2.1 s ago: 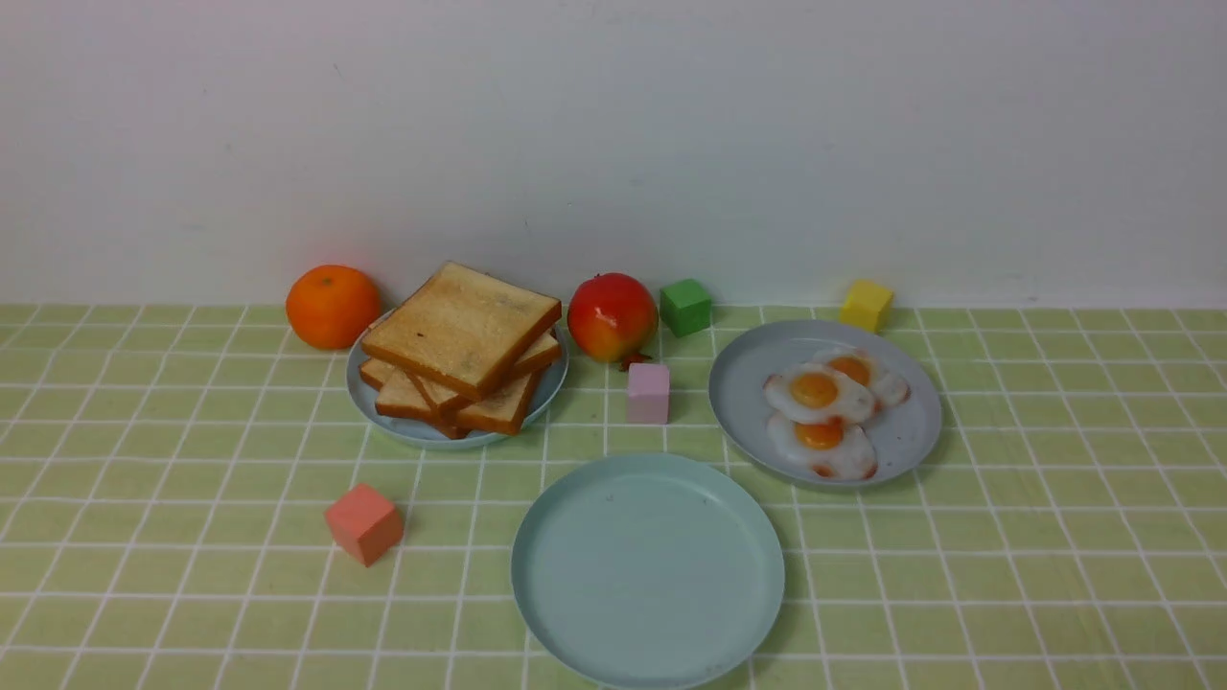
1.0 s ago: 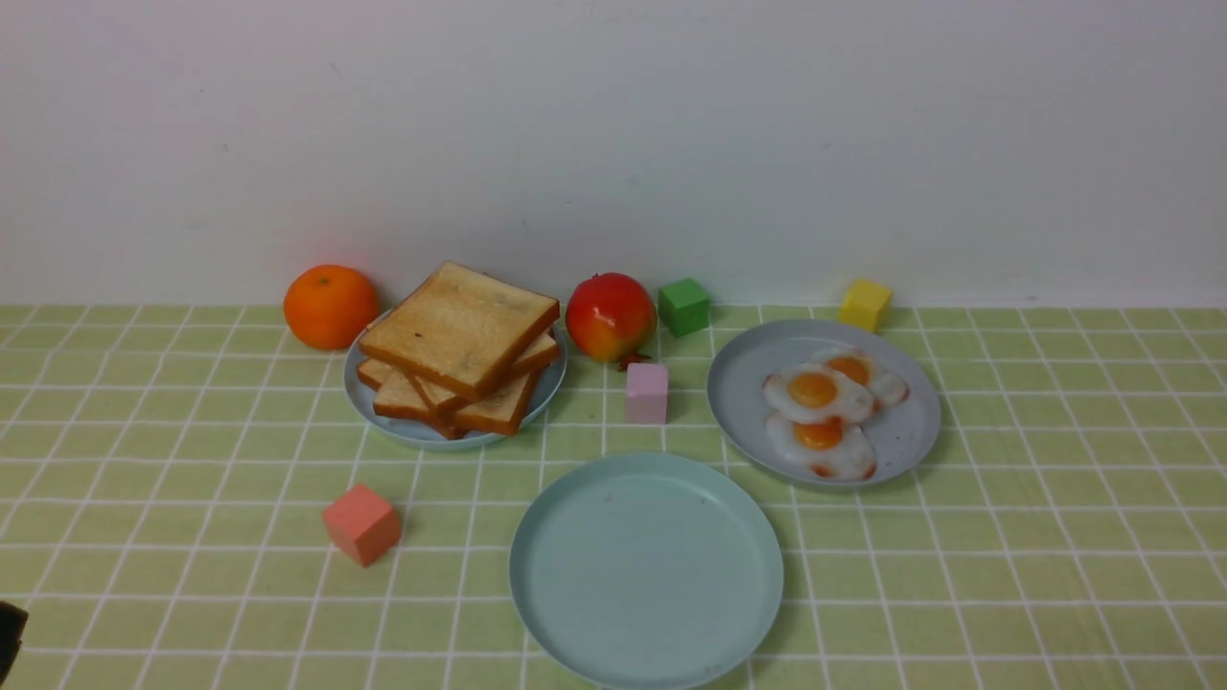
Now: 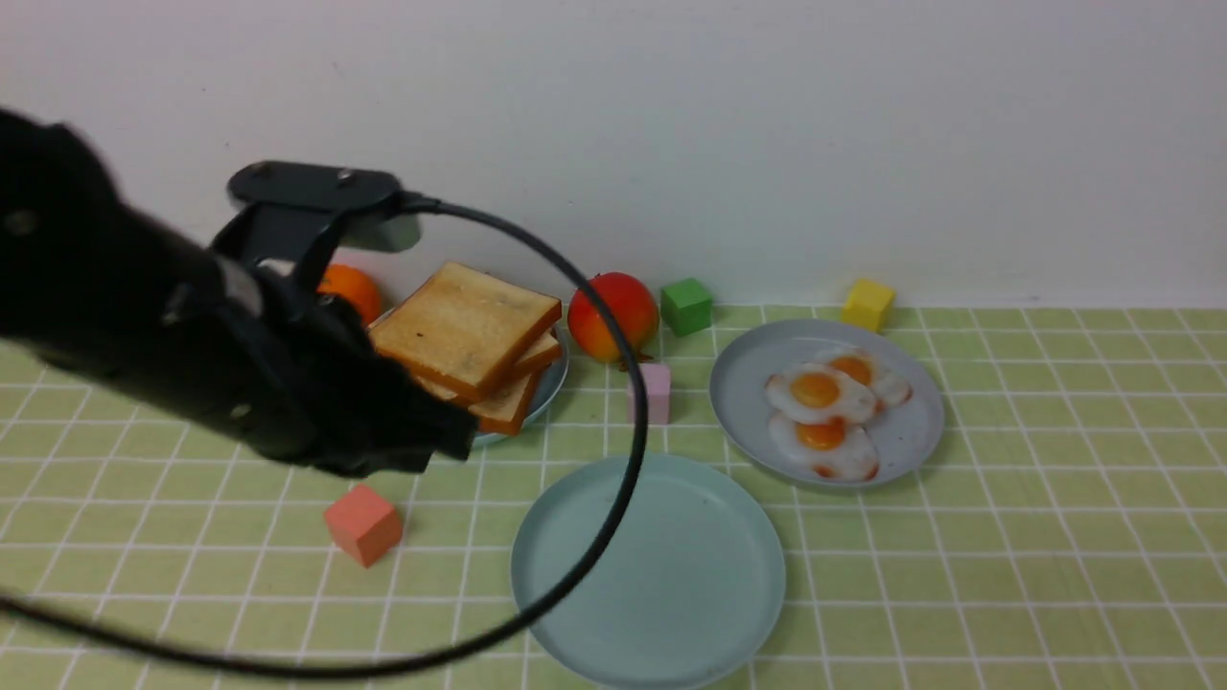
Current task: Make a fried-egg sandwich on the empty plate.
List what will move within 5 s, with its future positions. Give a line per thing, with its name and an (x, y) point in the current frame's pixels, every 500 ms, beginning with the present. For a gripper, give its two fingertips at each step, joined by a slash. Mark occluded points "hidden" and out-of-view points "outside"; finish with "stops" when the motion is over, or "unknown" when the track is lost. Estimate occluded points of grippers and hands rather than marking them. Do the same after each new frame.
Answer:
toast slice: (462, 332) (461, 334) (459, 336) (467, 338) (549, 410) (641, 540) (650, 577) stops
robot's left gripper: (419, 444)/(419, 444) (480, 309)/(517, 326) (477, 335)/(521, 354) (496, 313)/(506, 317) (638, 475)/(644, 481) (685, 541)/(693, 552) (664, 526)/(712, 577) (501, 399)/(501, 399) (102, 602)/(102, 602) (223, 560)/(223, 560) (256, 520)/(256, 520)
robot's right gripper: outside outside outside outside outside outside outside (1084, 495)/(1097, 490) (890, 418)/(910, 418) (848, 371)/(891, 409) (838, 374)/(879, 412)

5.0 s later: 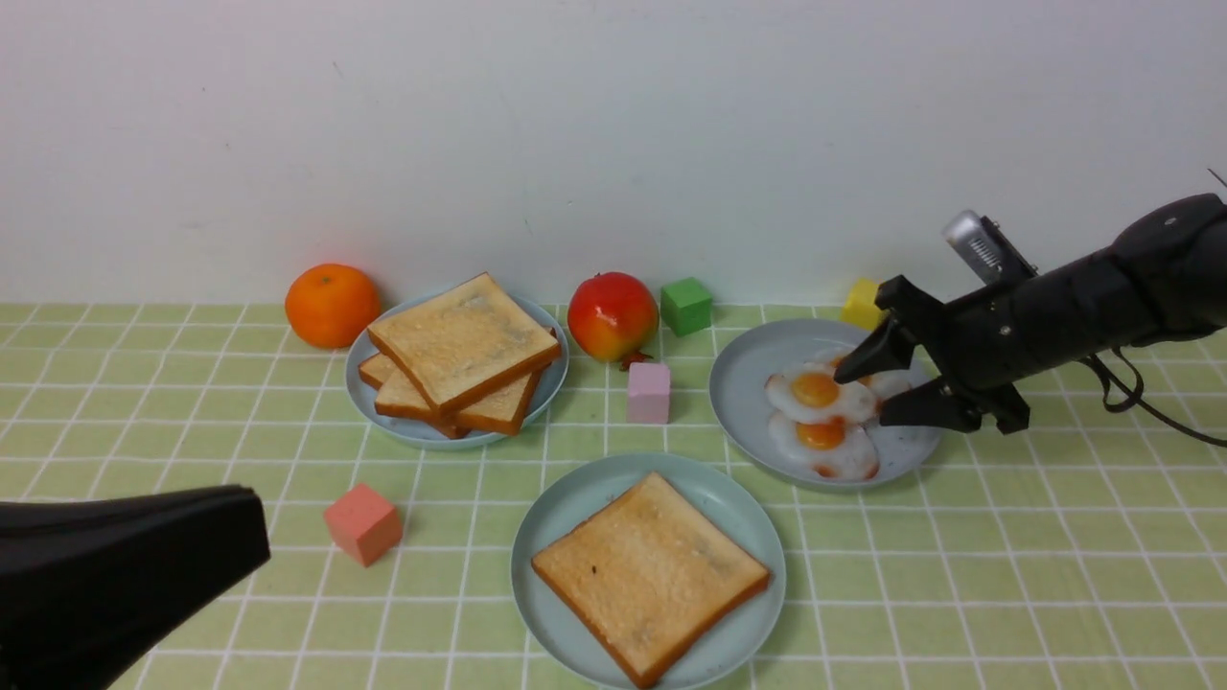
fried egg: (819, 393) (819, 393) (819, 393) (775, 389) (725, 397) (695, 457) (666, 516) (648, 552) stops
robot's left gripper: (256, 520)/(256, 520) (256, 504)/(256, 504) (256, 504)/(256, 504) (256, 504)/(256, 504) (245, 523)/(247, 524) (241, 534)/(243, 535) (239, 543)/(242, 546) (335, 637)/(338, 639) (513, 465)/(513, 465) (478, 335)/(501, 349) (472, 355)/(509, 387)
robot's right gripper: (838, 374)/(879, 412) (838, 391)/(878, 429) (828, 382)/(861, 419) (836, 362)/(842, 370) (739, 457)/(746, 464) (659, 521)/(667, 527) (661, 526)/(694, 548) (859, 457)/(900, 459) (1173, 508)/(1175, 507) outside outside

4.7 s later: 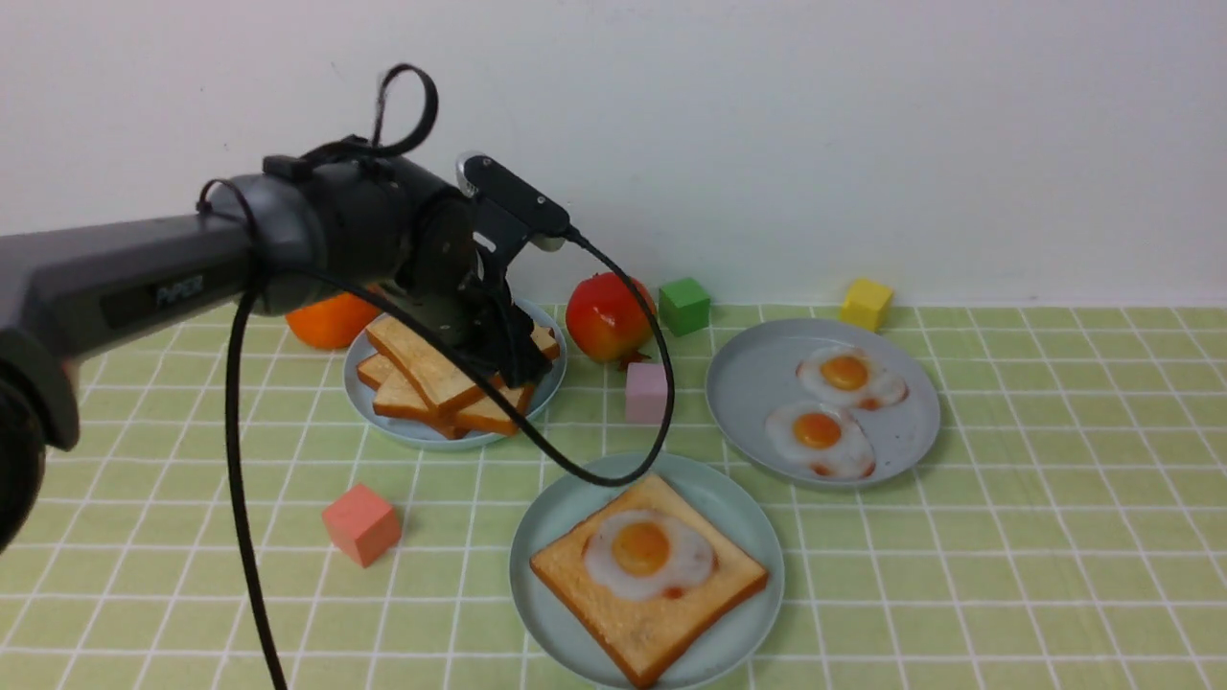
toast slice: (462, 345) (467, 348) (472, 351) (567, 455) (635, 544) (640, 559) stops
robot's left gripper: (466, 328)/(503, 357) (474, 358)/(506, 385) (471, 290)/(474, 292) (676, 505)/(680, 508) (692, 547)/(695, 551) (693, 575)/(706, 590) (690, 535)/(728, 569) (466, 386)/(466, 386) (232, 687)/(232, 687) outside outside

